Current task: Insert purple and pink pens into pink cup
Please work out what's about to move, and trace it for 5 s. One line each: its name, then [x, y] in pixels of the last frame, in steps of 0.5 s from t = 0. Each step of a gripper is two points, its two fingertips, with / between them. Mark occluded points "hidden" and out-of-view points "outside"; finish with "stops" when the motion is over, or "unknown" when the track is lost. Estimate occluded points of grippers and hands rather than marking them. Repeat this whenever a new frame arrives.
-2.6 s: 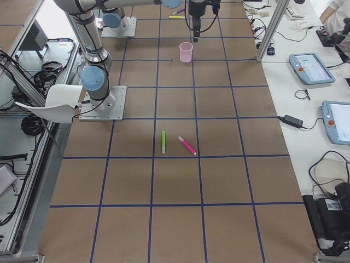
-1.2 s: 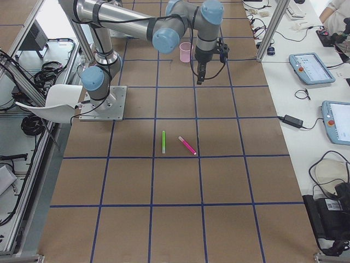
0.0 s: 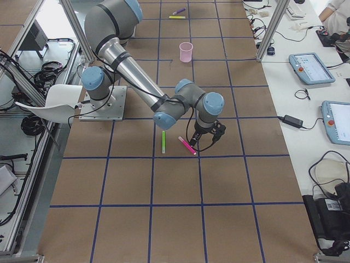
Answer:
pink pen: [187, 145] [187, 145] [187, 145] [187, 144] [189, 138] [191, 120] [194, 83] [198, 45] [195, 41] [192, 39] [189, 38]
robot's left gripper: outside outside/[187, 2] [181, 4]/[186, 8] [181, 7]/[185, 11] [181, 9]/[184, 11] [183, 8]/[184, 9] outside/[189, 0] outside outside stops
robot's right gripper: [201, 131]/[193, 143] [200, 143]/[193, 155] [196, 147]/[193, 152] [195, 148]/[193, 152] [194, 147]/[193, 149] [206, 124]/[205, 126] [212, 75]/[211, 78] [207, 42]/[207, 44] [199, 30]/[198, 31] [195, 29]/[194, 31] [196, 32]/[196, 33]

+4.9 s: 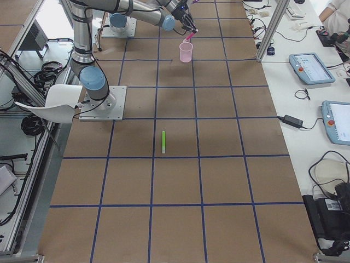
pink pen: [189, 37] [190, 41] [188, 47] [188, 48] stops
purple pen: hidden [197, 2] [199, 2] [197, 11] [195, 21] [192, 31] [190, 35] [188, 37] [187, 40] [187, 44] [187, 47]
robot's left gripper: outside/[202, 0] outside/[202, 1] [202, 1]/[203, 2] [203, 3]/[204, 4] [203, 12]/[205, 13] [198, 24]/[200, 25] [193, 30]/[195, 31] [190, 32]/[192, 33] [188, 34]/[190, 35] [184, 31]/[193, 36] [190, 20]/[198, 27]
robot's right gripper: [196, 31]/[195, 32] [197, 35]/[196, 37] [197, 37]/[196, 40] [202, 31]/[197, 39] [206, 32]/[202, 42] [202, 33]/[201, 43] [197, 35]/[199, 45] [191, 32]/[192, 43] stops

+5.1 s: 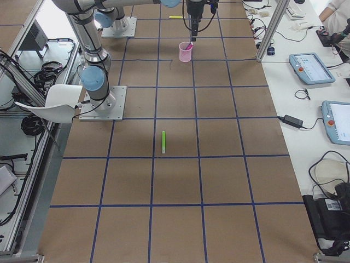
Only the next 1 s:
robot's left gripper: [191, 15]/[198, 23] outside/[195, 3] outside

